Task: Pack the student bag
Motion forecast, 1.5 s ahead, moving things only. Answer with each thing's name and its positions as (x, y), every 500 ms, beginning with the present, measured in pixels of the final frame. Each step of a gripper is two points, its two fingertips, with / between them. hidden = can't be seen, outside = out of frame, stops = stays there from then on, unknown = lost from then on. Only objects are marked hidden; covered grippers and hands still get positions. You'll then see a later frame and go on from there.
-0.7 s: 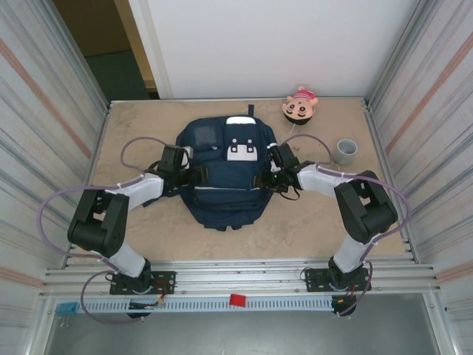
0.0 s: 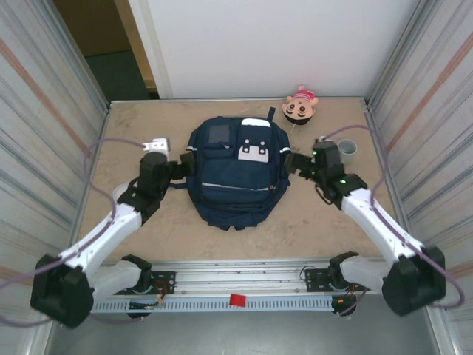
robot's left gripper: (157, 154)/(185, 152) (131, 178)/(159, 176) (140, 169)/(165, 168) (137, 165)/(163, 164)
robot's right gripper: (292, 160)/(317, 166) (324, 178)/(348, 184) (309, 172)/(332, 172) (314, 164)/(338, 165)

